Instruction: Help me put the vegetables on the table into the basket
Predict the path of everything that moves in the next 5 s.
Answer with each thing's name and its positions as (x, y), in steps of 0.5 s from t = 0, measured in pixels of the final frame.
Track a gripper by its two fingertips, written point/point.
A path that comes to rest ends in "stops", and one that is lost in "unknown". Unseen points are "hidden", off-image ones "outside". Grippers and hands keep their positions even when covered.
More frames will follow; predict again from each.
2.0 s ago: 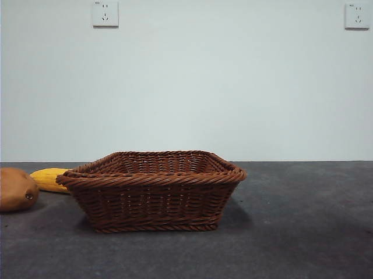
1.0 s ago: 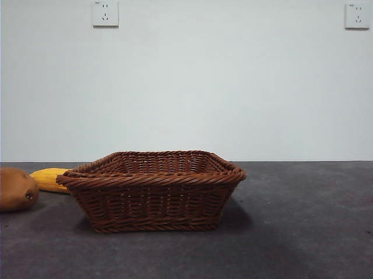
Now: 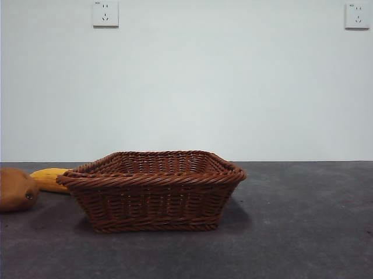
brown wicker basket: (152, 189) (152, 189) (152, 189) (152, 189) (164, 168) (193, 115) (279, 13) (287, 17) (290, 17) stops
yellow corn cob: (61, 180) (61, 180) (61, 180) (61, 180) (61, 180) (61, 180) (61, 180) (61, 180) (62, 180) (65, 180) (73, 177)
left gripper: outside outside outside outside outside outside (29, 104)/(83, 81) (33, 161)/(91, 144) (37, 181)/(93, 167) (41, 185)/(92, 171) (61, 184)/(85, 170)
right gripper: outside outside (227, 38)/(272, 77) (201, 138)/(244, 160) (207, 154)/(225, 159) (220, 98)/(225, 99) outside outside outside outside outside

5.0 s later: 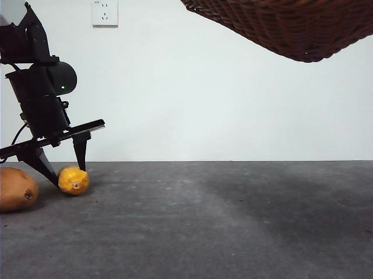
brown wicker basket: (291, 17) (280, 45) (232, 99) (190, 117) (203, 122) (215, 104) (262, 47) (279, 24) (277, 21) (277, 17) (277, 17)
yellow corn cob: (73, 180) (69, 95) (62, 4) (174, 72) (204, 109) (213, 106) (258, 37) (274, 10) hidden hidden hidden
left gripper: (61, 188)/(85, 174) (59, 94)/(87, 95) outside (162, 76)/(193, 70) (169, 84)/(202, 83) (100, 25)/(145, 43) (27, 77)/(80, 81) (0, 148)/(50, 147) (0, 181)/(54, 177) (0, 186)/(50, 180) (0, 191)/(42, 189)
right gripper: outside (304, 13)/(311, 15) (243, 75)/(249, 77) (210, 86)/(217, 89) (221, 92)/(228, 94) (220, 94)/(227, 95) outside outside outside outside outside

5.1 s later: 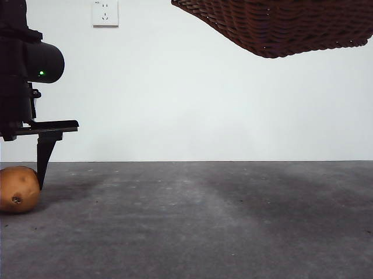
brown wicker basket: (277, 17) (273, 43) (189, 109) (178, 125) (192, 108) (222, 63) (236, 38) (236, 38) (235, 46) (231, 66) (172, 85)
yellow corn cob: hidden hidden hidden (172, 126) (185, 110) (217, 63) (232, 36) (230, 37) (228, 45) (221, 65) hidden
brown potato: (17, 189) (50, 127) (112, 48) (144, 101) (163, 90) (197, 43) (214, 15) (212, 16) (210, 25) (203, 46) (143, 63)
purple eggplant: hidden (2, 182) (2, 182) (2, 182) (2, 182) (2, 182) (2, 182) (1, 182) (9, 143) (32, 51) (146, 13)
left gripper: (0, 192)/(41, 190) (30, 124)/(74, 126) (90, 48)/(136, 42) (125, 99)/(171, 93) (73, 65)/(122, 58) (0, 69)/(23, 69) (0, 161)/(0, 156) (0, 184)/(0, 179) (3, 144)/(11, 140) (13, 46)/(39, 40) (131, 9)/(156, 2)
right gripper: outside (308, 11)/(315, 13) (216, 77)/(223, 79) (200, 96)/(206, 98) (211, 81)/(218, 82) (242, 36)/(248, 38) (258, 9)/(264, 11) (257, 11)/(262, 12) (254, 20)/(260, 22) (248, 42)/(254, 43) (202, 59)/(208, 61)

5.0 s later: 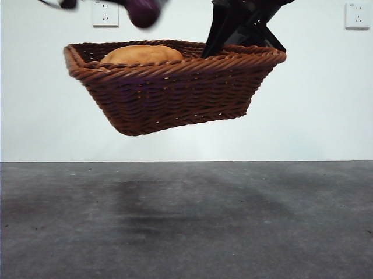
brown wicker basket: (172, 84) (185, 102) (193, 102) (205, 99) (214, 96) (304, 86) (312, 159) (312, 179) (312, 186) stops
yellow corn cob: hidden (172, 104) (184, 102) (195, 99) hidden hidden (316, 161) hidden hidden hidden hidden
brown potato: (142, 62) (158, 90) (167, 86) (177, 81) (186, 78) (283, 73) (297, 149) (303, 165) (305, 170) stops
purple eggplant: (145, 10) (175, 61) (168, 64) (154, 76) (154, 82) (260, 80) (281, 146) (283, 164) (283, 170) stops
left gripper: (129, 7)/(154, 0) (163, 63)/(184, 51) (162, 57)/(186, 32) (158, 47)/(192, 9) (105, 20)/(140, 0) outside outside outside outside outside outside
right gripper: (202, 58)/(207, 60) (211, 75)/(217, 77) (217, 74)/(222, 76) (225, 74)/(231, 75) (235, 70)/(241, 71) (332, 61)/(338, 63) (342, 136)/(348, 138) (350, 164)/(356, 166) (344, 157)/(370, 165) outside outside

